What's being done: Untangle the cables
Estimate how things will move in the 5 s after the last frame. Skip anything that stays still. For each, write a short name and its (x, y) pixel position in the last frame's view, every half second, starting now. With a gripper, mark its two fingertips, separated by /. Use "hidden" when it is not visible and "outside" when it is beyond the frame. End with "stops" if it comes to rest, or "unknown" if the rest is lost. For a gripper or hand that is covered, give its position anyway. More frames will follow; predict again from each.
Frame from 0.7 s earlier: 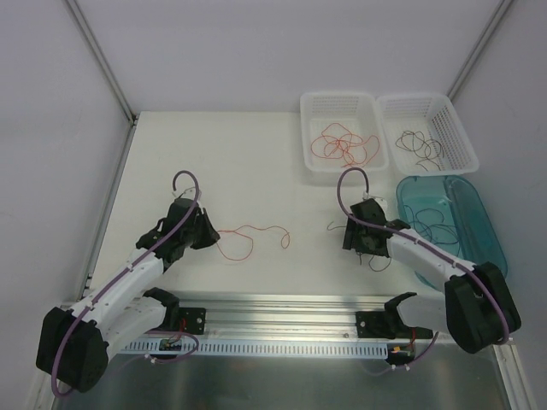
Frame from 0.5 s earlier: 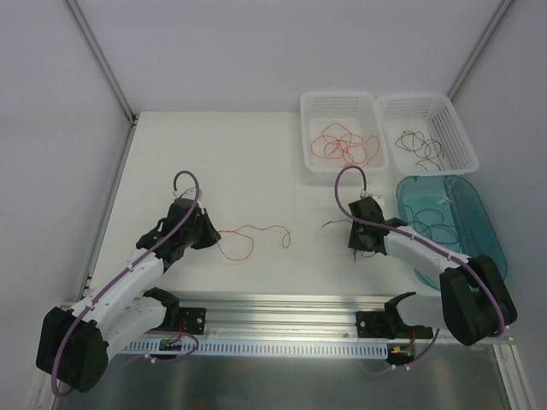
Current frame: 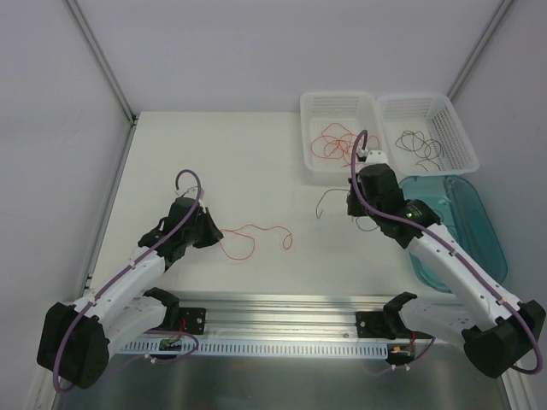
red cable: (256, 240) (259, 240) (261, 241) (262, 243) (265, 238) (283, 204) (333, 143) (342, 146) stops
dark brown cable: (349, 208) (395, 140) (408, 137) (414, 143) stops
robot's left gripper: (221, 234)/(222, 234) (224, 235)/(225, 234) (228, 235)/(228, 235) (228, 237)/(229, 237) (231, 235)/(231, 235) (259, 173)/(260, 173) (317, 99)/(317, 99) (323, 98)/(337, 100) (301, 113)/(327, 117) (228, 155)/(258, 156) (153, 212)/(184, 212)
robot's right gripper: (350, 199)/(350, 199) (408, 130)/(408, 130) (425, 125)/(425, 125) (412, 119)/(437, 132) (356, 142)/(383, 148) (360, 215)/(389, 215) (371, 237)/(401, 238) (371, 248)/(400, 247) (377, 252)/(407, 252) (399, 254)/(433, 255) (418, 264)/(457, 266)

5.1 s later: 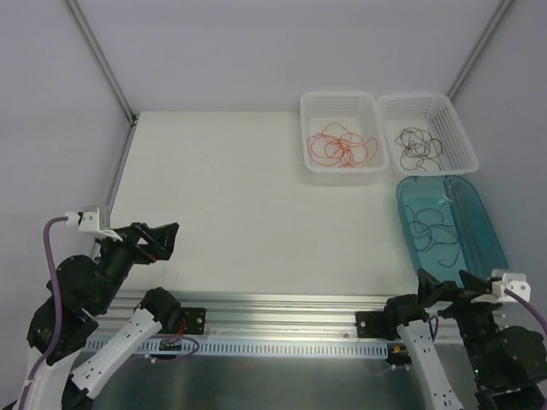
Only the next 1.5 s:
robot's left gripper: (145, 223)/(176, 222) (120, 252)/(149, 248) (115, 259)/(145, 251) (115, 259)/(144, 251)
robot's right gripper: (423, 268)/(463, 271) (436, 279)/(478, 284) stops

